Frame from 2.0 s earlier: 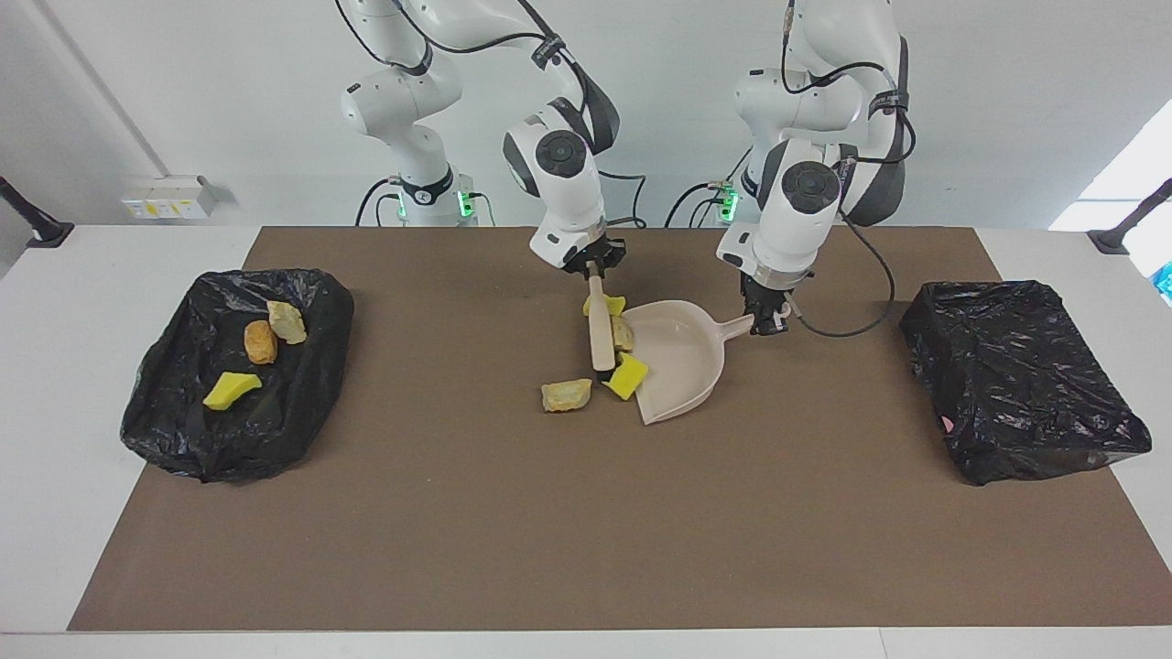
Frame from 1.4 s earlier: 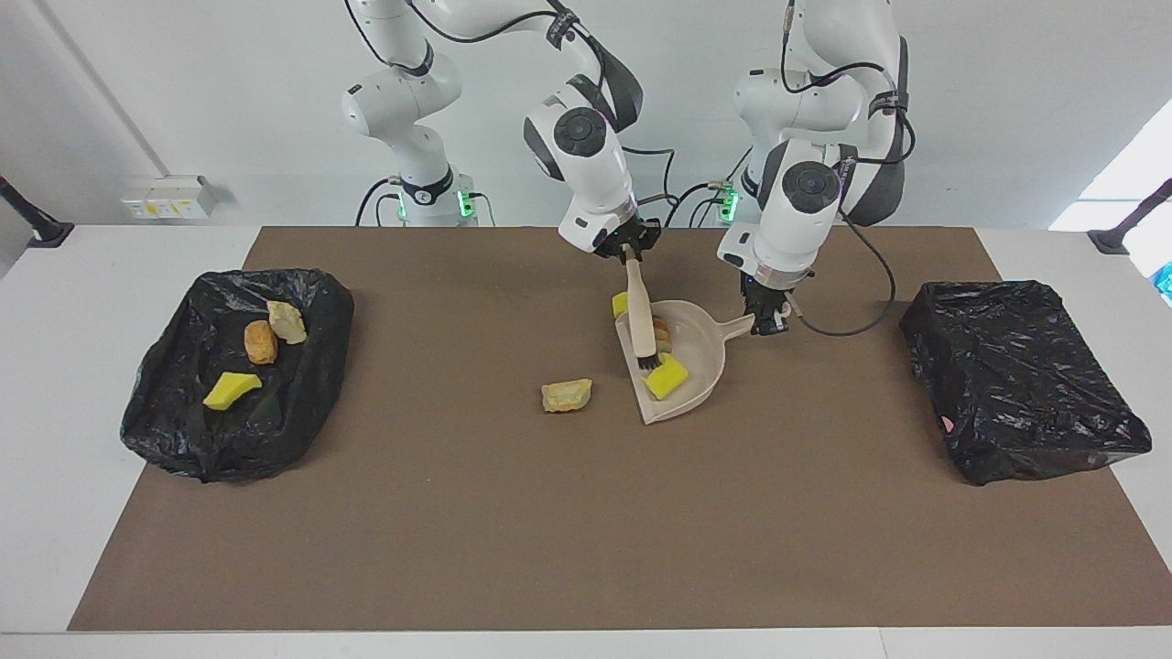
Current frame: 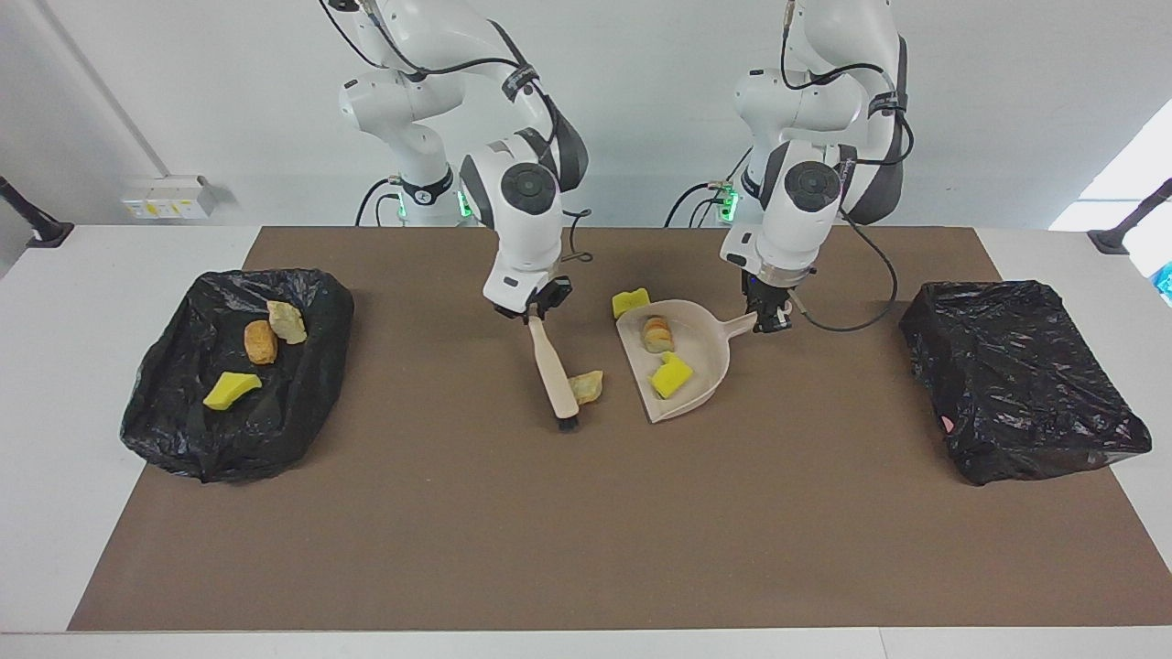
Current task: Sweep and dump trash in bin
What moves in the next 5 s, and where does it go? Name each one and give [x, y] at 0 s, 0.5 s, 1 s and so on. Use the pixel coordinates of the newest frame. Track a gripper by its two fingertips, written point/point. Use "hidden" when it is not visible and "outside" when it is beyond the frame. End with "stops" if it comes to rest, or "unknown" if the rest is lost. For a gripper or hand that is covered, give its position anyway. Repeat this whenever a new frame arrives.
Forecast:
beige hand brush: [553, 370] [639, 335] [625, 301] [638, 263] [619, 284] [553, 333] [503, 341] [447, 362] [472, 352] [398, 384] [437, 384]
beige dustpan: [678, 357] [681, 357] [688, 364] [710, 381] [720, 386] [720, 368] [698, 353] [690, 361] stops
yellow and green sponge: [670, 375] [694, 384] [703, 391] [738, 409] [749, 414] [736, 395] [710, 381] stops
yellow sponge piece: [630, 302] [630, 302] [630, 302] [628, 303] [617, 310] [553, 353] [507, 372] [451, 390] [454, 392] stops
small golden croissant: [657, 333] [670, 329] [675, 336] [695, 354] [701, 357] [707, 337] [687, 324] [679, 331] stops
pale bread chunk: [580, 388] [676, 353] [682, 362] [706, 380] [714, 384] [712, 364] [692, 350] [685, 357] stops
robot's left gripper: [751, 318]/[758, 331] [754, 318]/[761, 331] [754, 318]/[763, 331] [782, 327]/[794, 338] [787, 327]/[799, 339] [795, 321]/[805, 334] [772, 310]/[780, 323] [763, 312]/[772, 324] stops
robot's right gripper: [529, 321]/[542, 317] [605, 290]/[617, 285] [586, 254]/[598, 249] [597, 224]/[606, 216] [577, 249]/[588, 242] [524, 289]/[535, 283] [480, 289]/[493, 285] [438, 309]/[452, 307] [456, 297]/[471, 294] [389, 329]/[404, 327] [427, 333]/[441, 332]

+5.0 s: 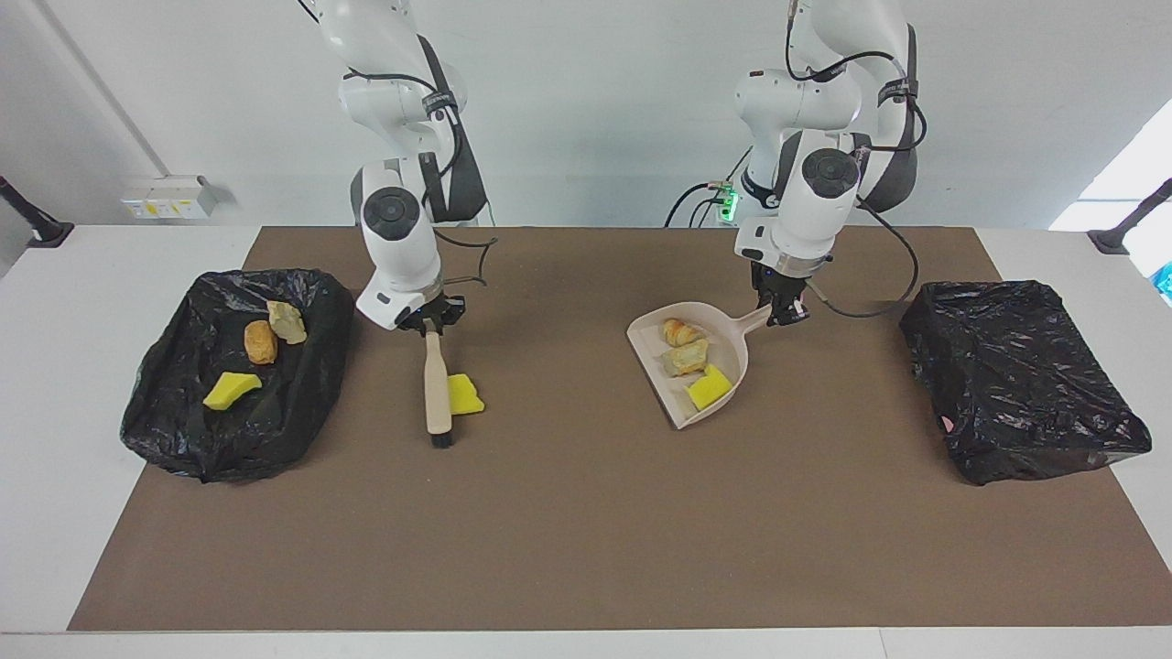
beige hand brush: [436, 384] [528, 360] [619, 342] [639, 335] [591, 328] [589, 311] [598, 292] [602, 284] stops
beige dustpan: [690, 361] [690, 361] [690, 361] [690, 361] [691, 361] [726, 361] [785, 355] [885, 342] [990, 317] [1080, 302] [1105, 304]
yellow and green sponge: [707, 386] [708, 388] [709, 388] [712, 381] [713, 381] [752, 381] [818, 374] [923, 359] [1028, 330] [1126, 315] [1136, 326]
yellow sponge piece: [461, 394] [553, 369] [647, 346] [668, 346] [658, 346] [689, 348] [743, 347] [843, 341] [944, 323] [1031, 314] [1034, 320]
small golden croissant: [679, 331] [679, 333] [679, 333] [685, 333] [685, 333] [714, 333] [764, 328] [854, 318] [946, 298] [1029, 287] [1049, 294]
pale bread chunk: [685, 357] [686, 358] [687, 359] [707, 351] [707, 351] [741, 350] [801, 343] [897, 331] [996, 306] [1087, 291] [1096, 303]
robot's left gripper: [763, 312]/[772, 325] [762, 313]/[771, 325] [762, 313]/[771, 325] [762, 313]/[771, 325] [762, 313]/[771, 325] [779, 313]/[790, 325] [847, 286]/[862, 298] [930, 267]/[947, 277] [1014, 236]/[1032, 243] [1102, 211]/[1124, 217] outside
robot's right gripper: [426, 334]/[440, 332] [518, 311]/[531, 309] [597, 298]/[610, 294] [620, 289]/[633, 285] [569, 280]/[582, 276] [559, 272]/[572, 271] [589, 248]/[602, 247] [588, 247]/[605, 247] [558, 233]/[606, 230] [499, 238]/[553, 229] [397, 253]/[456, 239]

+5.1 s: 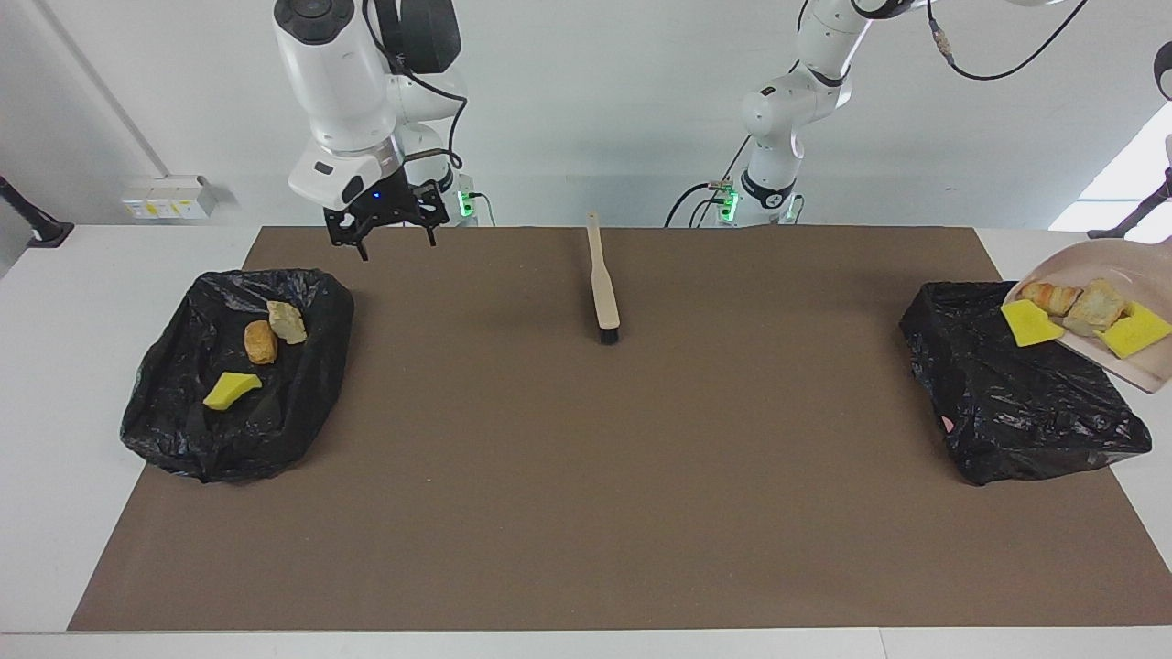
beige dustpan: [1110, 306] [1117, 302] [1117, 306] [1109, 325] [1072, 342] [972, 365] [834, 392] [736, 421] [668, 437] [628, 436] [615, 438]
yellow and green sponge: [1135, 329] [1040, 397] [1020, 414] [1020, 414] [1020, 414] hidden [1020, 414] stops
small golden croissant: [1051, 297] [1007, 381] [996, 384] [996, 384] [996, 384] hidden [996, 384] stops
pale bread chunk: [1095, 308] [983, 331] [967, 333] [967, 333] [967, 333] hidden [967, 333] stops
robot's left gripper: outside outside outside outside [1108, 247]/[1134, 253] [969, 274]/[991, 277] [823, 306]/[843, 309] [701, 342]/[719, 344] [656, 359]/[673, 361] [631, 356]/[647, 359] [603, 368]/[619, 370]
robot's right gripper: [369, 255]/[431, 242] [285, 258]/[351, 254] [255, 258]/[319, 258] [259, 258]/[323, 258] [261, 260]/[326, 261] [266, 251]/[331, 257] stops

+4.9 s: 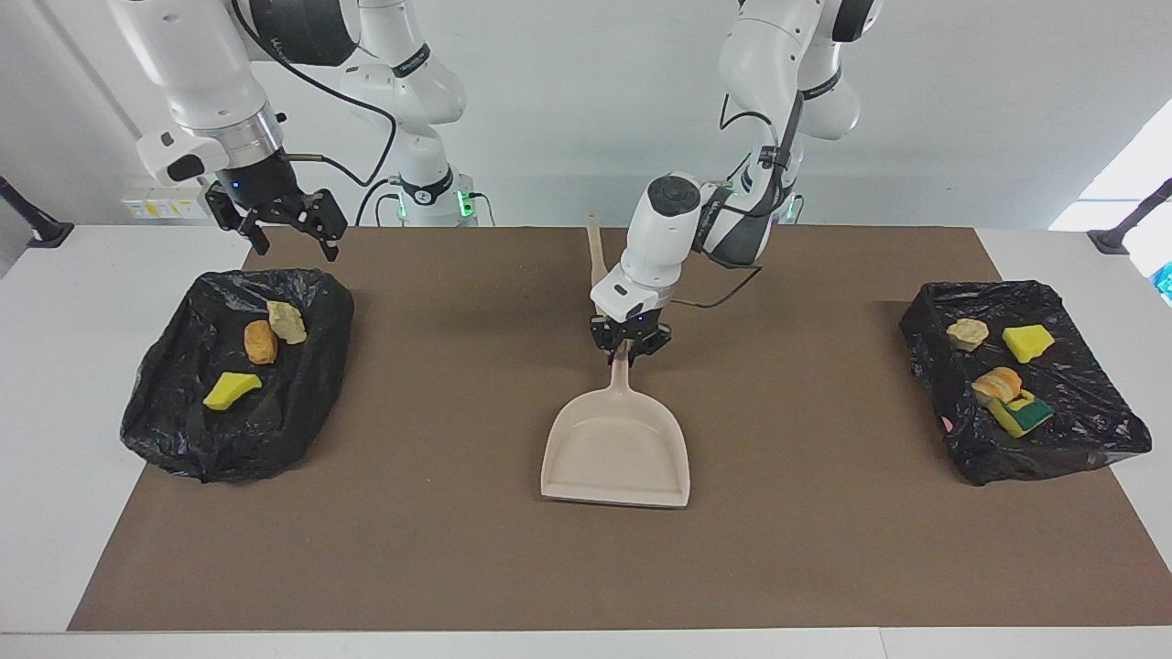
robot's left gripper: [610, 363]/[627, 365] [602, 369]/[618, 370] [598, 361]/[645, 363] [652, 354]/[702, 351] [728, 328]/[780, 325] [798, 301]/[851, 299] [888, 282]/[937, 277] [980, 245]/[1037, 241] [962, 202]/[1031, 201] [953, 203]/[1022, 203] [939, 199]/[1006, 199]

